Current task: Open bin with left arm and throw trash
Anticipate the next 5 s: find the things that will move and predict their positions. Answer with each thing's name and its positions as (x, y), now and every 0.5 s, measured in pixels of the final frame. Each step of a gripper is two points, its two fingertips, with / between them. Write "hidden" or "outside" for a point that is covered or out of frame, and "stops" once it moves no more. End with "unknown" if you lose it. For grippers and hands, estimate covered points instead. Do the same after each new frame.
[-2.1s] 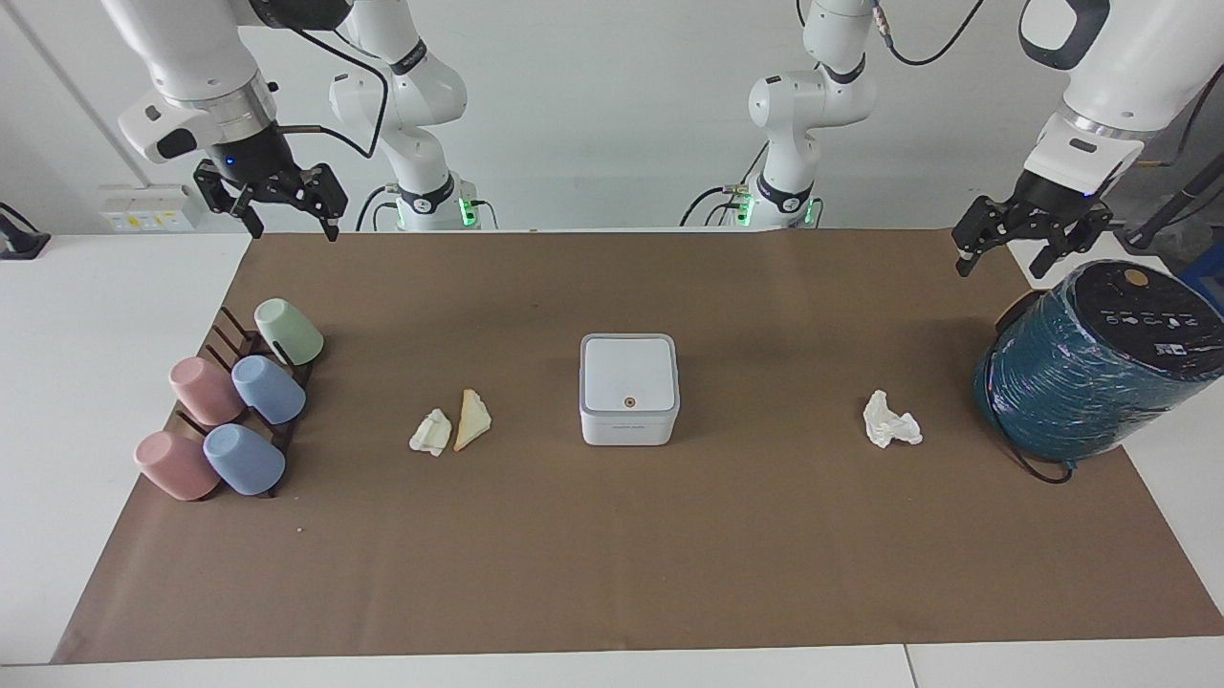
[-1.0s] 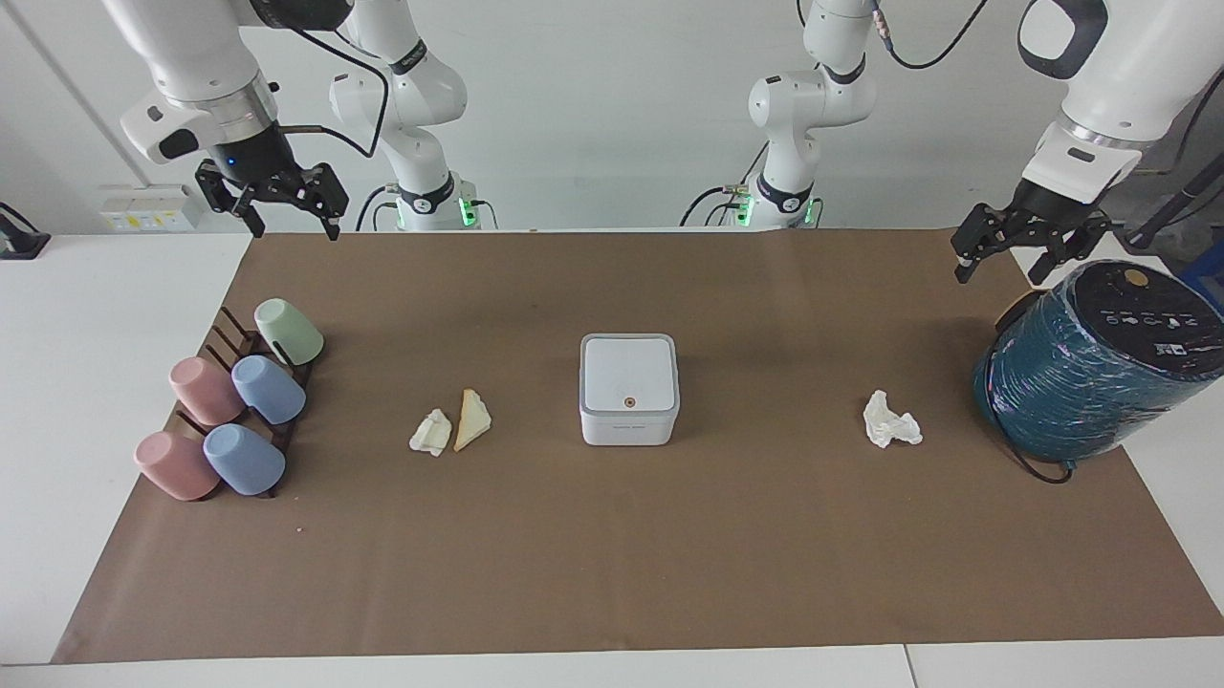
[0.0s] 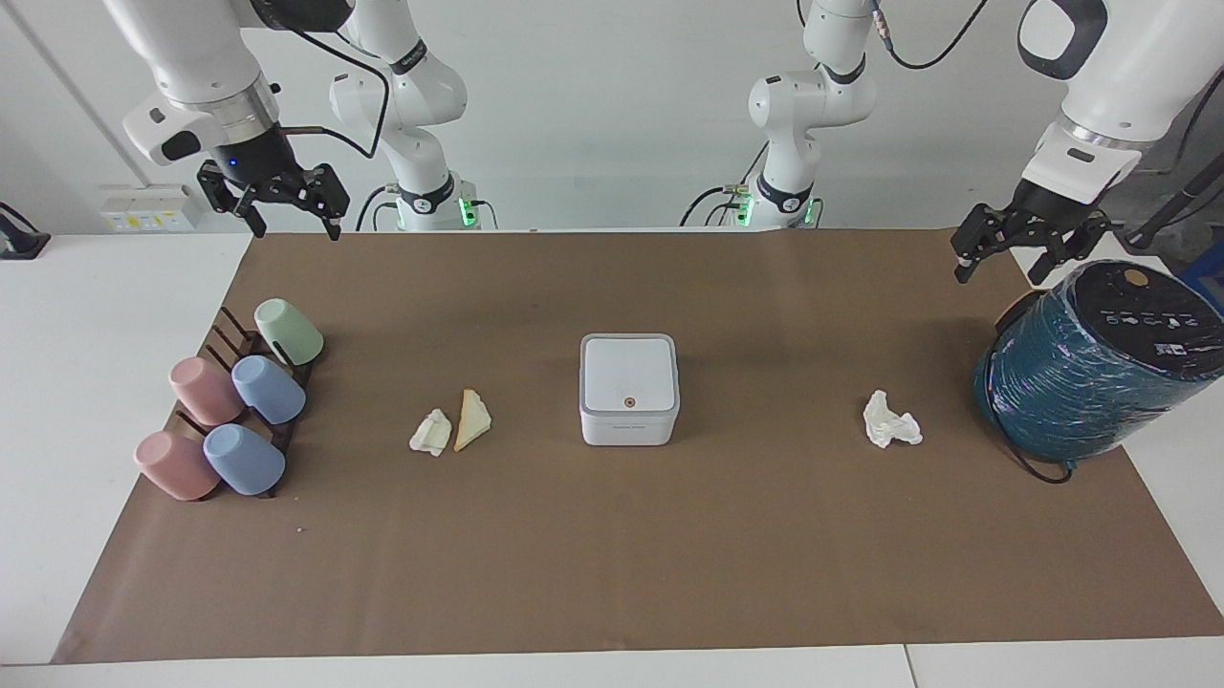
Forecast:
robot's right gripper: (264, 233)/(333, 235) (264, 233)/(334, 236) (268, 233)/(337, 236) (284, 275)/(350, 277) (318, 334)/(380, 333) (348, 403)/(407, 402) (386, 425)/(441, 424) (392, 428)/(445, 427) (393, 429)/(446, 428) (393, 433)/(446, 432) (402, 436)/(440, 435)

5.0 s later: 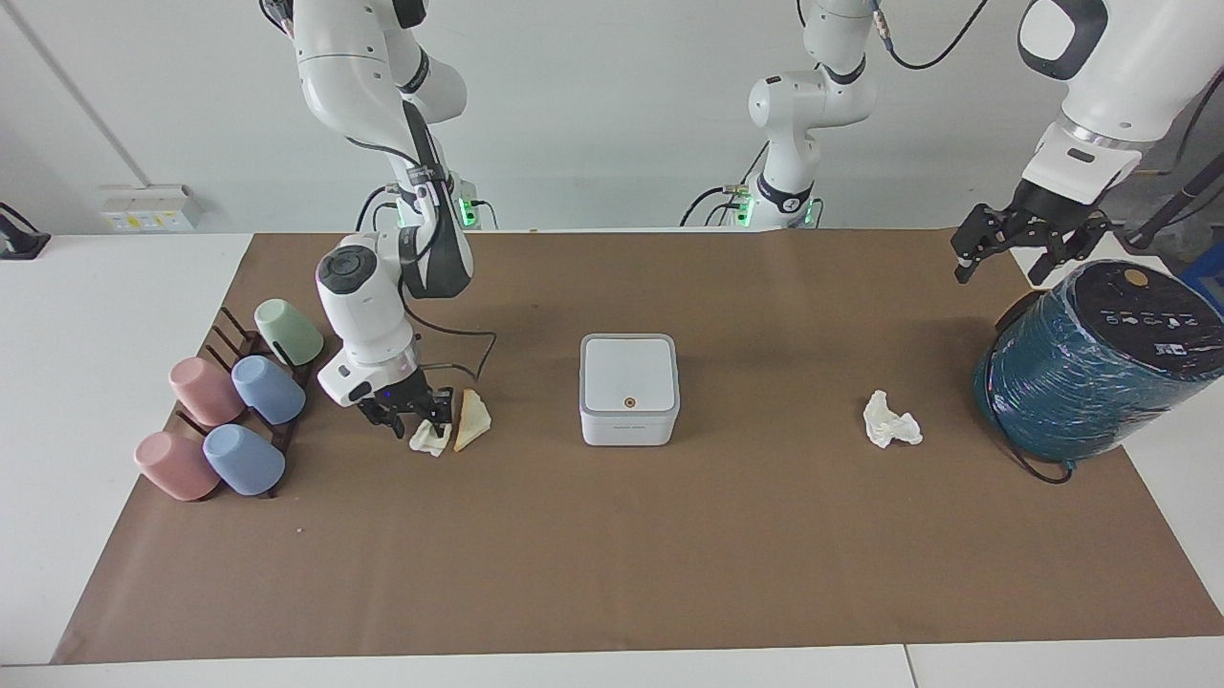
cream crumpled paper wad: (430, 436) (424, 437) (423, 438) (419, 430) (402, 389) (371, 316) (360, 303) (360, 304) (360, 304) (361, 304) (403, 312)
robot's left gripper: (965, 278)/(1034, 279) (965, 278)/(1034, 279) (965, 278)/(1034, 279) (965, 278)/(1034, 279) (948, 272)/(1016, 275) (847, 277)/(916, 287) (736, 335)/(745, 338) (640, 376)/(641, 377) (634, 393)/(635, 393) (637, 383)/(638, 383) (705, 334)/(705, 334)
robot's right gripper: (403, 436)/(440, 435) (410, 437)/(434, 437) (421, 437)/(423, 437) (421, 438)/(422, 438) (398, 391)/(400, 391) (362, 309)/(364, 309) (356, 302)/(359, 302) (357, 302)/(359, 302) (357, 302)/(359, 302) (357, 302)/(359, 302) (369, 304)/(371, 304)

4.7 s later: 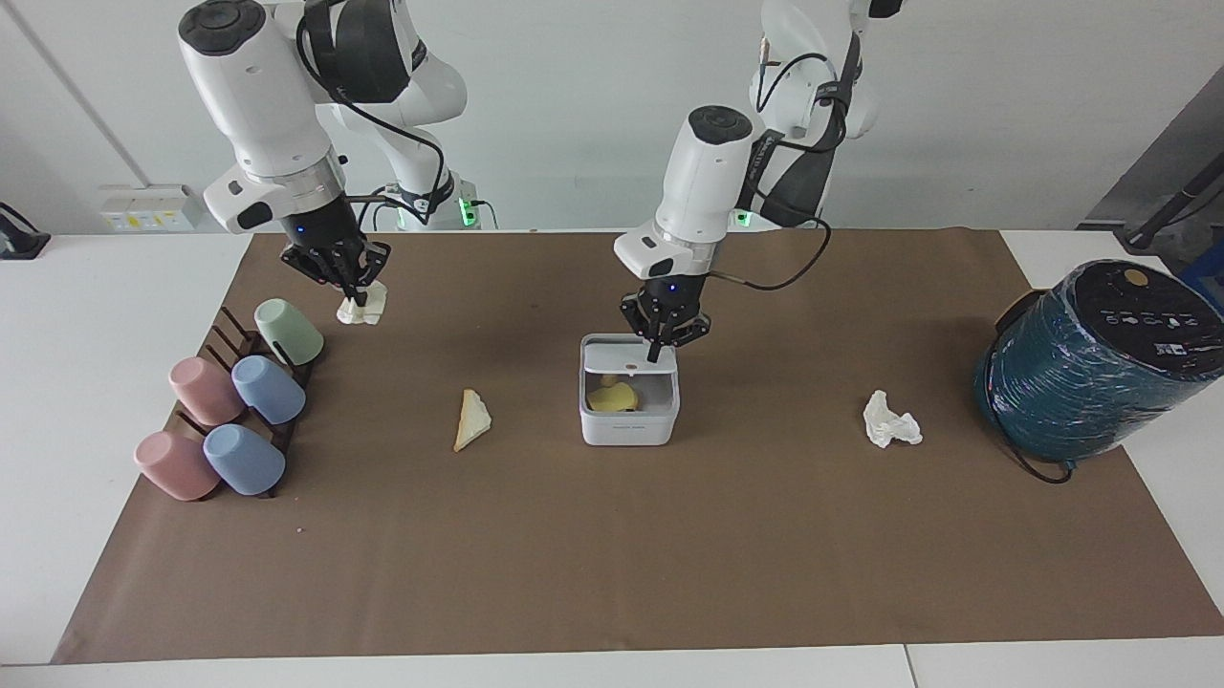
cream crumpled paper wad: (361, 304) (428, 317) (555, 351) (611, 364) (642, 382) (649, 392) stops
white crumpled tissue: (889, 422) (889, 422) (889, 422) (889, 422) (889, 422) (901, 429) (912, 441) (801, 413) (695, 370) (652, 349) (640, 373)
robot's left gripper: (652, 359)/(653, 359) (740, 345)/(741, 345) (853, 397)/(866, 397) (886, 412)/(945, 415) (868, 416)/(921, 417) (868, 418)/(897, 418) (892, 430)/(896, 430) (787, 398)/(791, 398) (671, 350)/(675, 351) (630, 331)/(636, 333) (611, 320)/(653, 333)
robot's right gripper: (358, 302)/(360, 302) (412, 313)/(415, 313) (557, 352)/(559, 352) (619, 361)/(620, 361) (615, 365)/(637, 368) (568, 354)/(621, 358) (465, 366)/(525, 360) (437, 410)/(489, 393) (438, 411)/(484, 394) (457, 409)/(469, 405) (462, 403)/(467, 401)

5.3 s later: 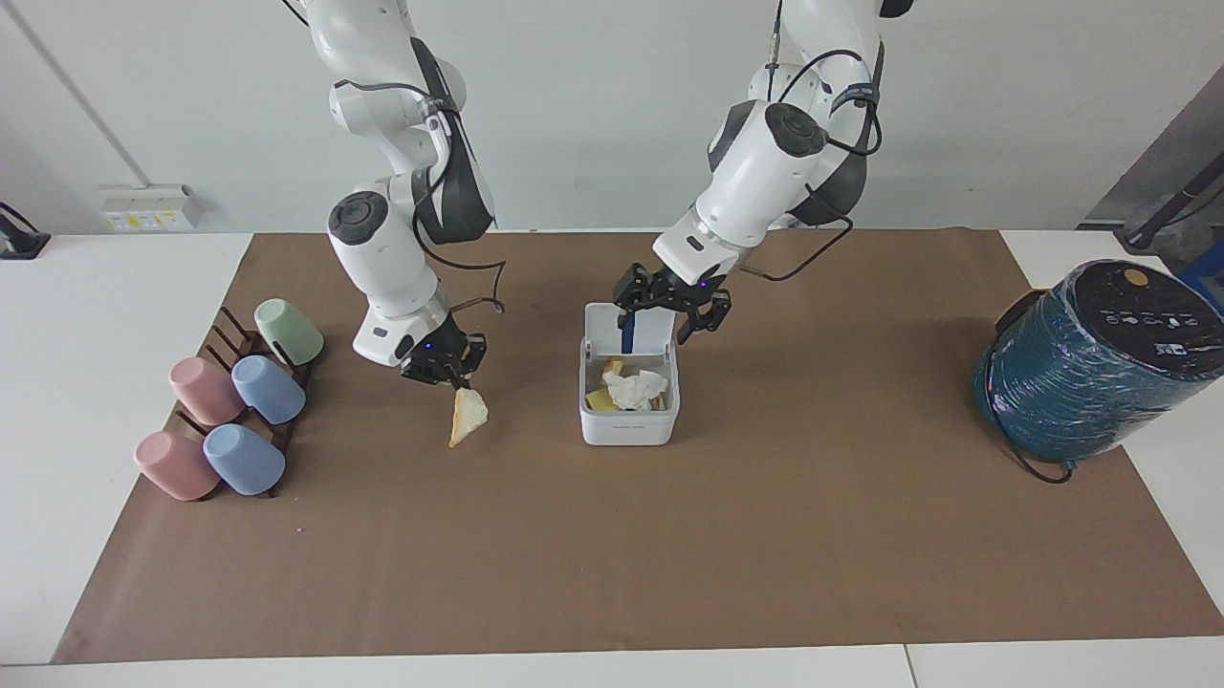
triangular bread piece: (467, 415) (501, 369) (571, 367) (615, 363) (616, 365) (620, 367) (624, 376) (635, 390) stops
robot's left gripper: (623, 325)/(677, 340) (725, 357)/(784, 361) (837, 323)/(897, 323) (891, 273)/(956, 273) (919, 250)/(983, 249) (919, 243)/(982, 241) (924, 243)/(987, 240) (937, 241)/(1003, 238) (936, 240)/(1003, 238) (960, 235)/(1026, 235) (945, 232)/(1012, 232)
robot's right gripper: (461, 390)/(466, 388) (488, 343)/(494, 341) (555, 341)/(559, 339) (610, 338)/(615, 336) (614, 336)/(619, 336) (622, 337)/(626, 337) (622, 345)/(627, 344) (608, 346)/(646, 340) (583, 354)/(638, 340) (529, 347)/(590, 332) (389, 333)/(459, 330)

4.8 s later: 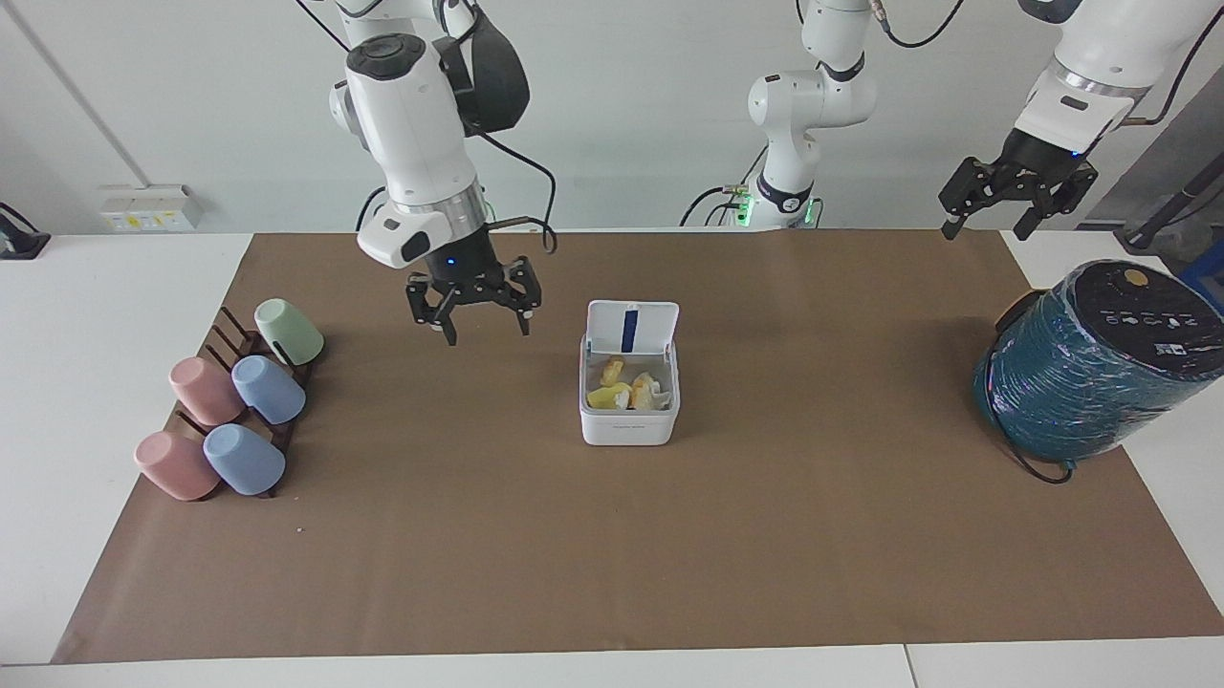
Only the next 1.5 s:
robot's right gripper: (458, 342)/(525, 332) (308, 291)/(377, 295) (235, 256)/(305, 260) (237, 258)/(306, 261)

